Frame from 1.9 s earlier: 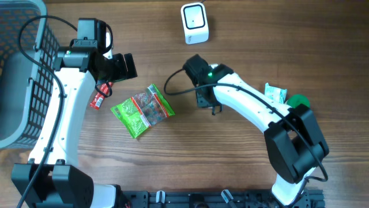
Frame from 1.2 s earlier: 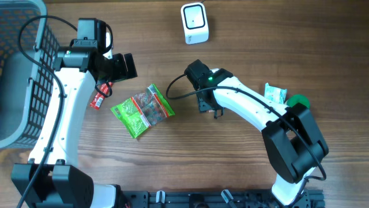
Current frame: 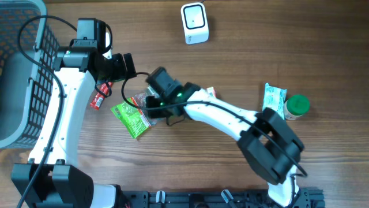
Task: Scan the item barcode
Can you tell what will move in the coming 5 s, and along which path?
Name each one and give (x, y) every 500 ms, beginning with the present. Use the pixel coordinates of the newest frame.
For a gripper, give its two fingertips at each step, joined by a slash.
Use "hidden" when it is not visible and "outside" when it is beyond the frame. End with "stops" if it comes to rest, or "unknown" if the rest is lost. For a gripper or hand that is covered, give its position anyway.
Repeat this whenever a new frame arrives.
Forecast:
green snack bag: (143, 111) (146, 113) (169, 116) (170, 116) (173, 115) (177, 112) stops
small red and white pack: (212, 99) hidden (212, 99) (212, 99) (212, 99) (212, 99) (212, 99) (212, 99) (219, 100) (224, 100) (224, 100)
robot's right gripper: (148, 112)/(151, 111) (165, 112)/(165, 112) (180, 100)/(181, 100) (162, 128)/(163, 128) (179, 128)/(179, 128) (192, 105)/(196, 105) (206, 100)/(210, 100) (203, 96)/(206, 96) (204, 99)/(204, 99) (225, 97)/(229, 97) (218, 98)/(228, 97)

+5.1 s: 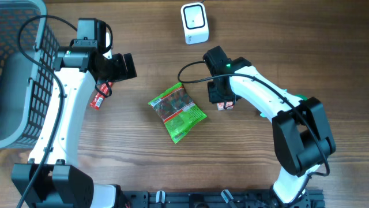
small red and white pack: (224, 100) (224, 100) (224, 100) (224, 100) (224, 100) hidden hidden hidden (213, 58) (202, 42) (184, 15)
robot's right gripper: (216, 98)/(225, 97) (214, 97)/(222, 96) (213, 97)/(221, 96) (215, 99)/(222, 98) (214, 100)/(223, 98) (216, 99)/(223, 98) (216, 100)/(221, 99) (218, 99)/(219, 99) (216, 72)/(217, 72) (205, 29)/(205, 29) (182, 8)/(182, 8)

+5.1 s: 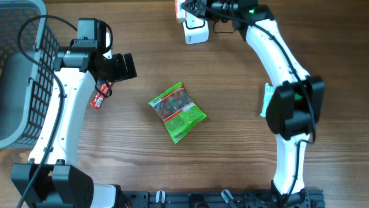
small red and white pack: (180, 10) (189, 11) (197, 15) (215, 35) (233, 55) (246, 97) (247, 113) (247, 113) (256, 114) (272, 117) (272, 117)
light teal packet: (274, 102) (274, 102) (274, 102) (274, 102) (274, 102) (274, 102) (274, 102) (274, 102) (279, 103) (287, 103) (287, 103)
jar with green lid: (296, 107) hidden hidden hidden (296, 107) (296, 107) (296, 107) (296, 107) (304, 105) (318, 102) (318, 102)
robot's right gripper: (183, 7)/(183, 7) (193, 13)/(193, 13) (195, 12)/(196, 12) (197, 7)/(198, 7) (229, 47)/(229, 47) (251, 99)/(253, 99) (257, 106)/(268, 106) (228, 96)/(228, 97) (239, 115)/(239, 115) (257, 119)/(258, 119) (184, 102)/(196, 100)

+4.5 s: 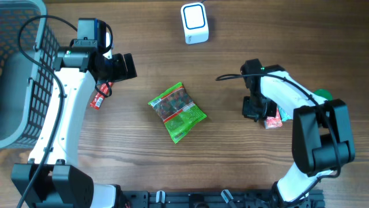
green snack bag: (177, 112) (177, 112) (177, 112) (177, 112) (177, 112) (177, 112) (177, 112) (183, 111) (194, 108) stops
robot's right gripper: (257, 119)/(258, 119) (184, 102)/(196, 100) (154, 118)/(164, 112) (171, 114)/(181, 110) (181, 117)/(198, 121) (176, 126)/(193, 135) (185, 128)/(188, 130) (201, 119)/(202, 119) (202, 108)/(227, 108) (195, 110)/(219, 107) (195, 110)/(219, 105)

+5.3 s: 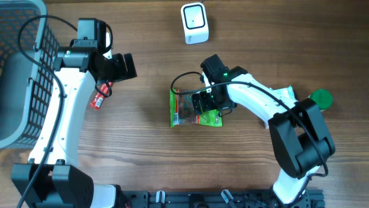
green snack bag: (196, 107) (196, 107) (196, 107) (196, 107) (192, 109) (189, 110) (189, 109) (184, 109) (179, 109) (177, 107) (175, 106)
robot's left gripper: (103, 77)/(132, 70) (103, 77)/(132, 70) (123, 74)/(138, 70) (152, 93)/(152, 93) (171, 98)/(171, 98) (169, 102)/(170, 102) stops
robot's right gripper: (195, 110)/(219, 106) (195, 110)/(219, 106) (195, 111)/(219, 106) (193, 110)/(215, 107) (189, 111)/(208, 111) (187, 108)/(206, 112) (185, 107)/(198, 112) (176, 111)/(187, 115) (173, 109)/(181, 112) (172, 105)/(179, 107) (172, 107)/(176, 108)

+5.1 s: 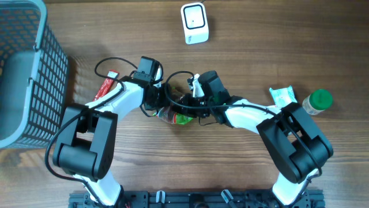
green snack bag: (175, 106) (178, 110) (198, 102) (212, 101) (223, 79) (224, 32) (212, 17) (199, 2) hidden hidden hidden
robot's left gripper: (172, 102)/(172, 102) (155, 97)/(155, 97) (126, 71)/(128, 70) (100, 76)/(128, 67) stops
robot's right gripper: (173, 109)/(173, 109) (178, 113)/(178, 113) (201, 111)/(202, 111) (210, 105)/(210, 105) (227, 88)/(227, 88) (230, 34)/(230, 34) (209, 18)/(209, 18) outside outside (197, 3)/(197, 3) (207, 27)/(208, 27)

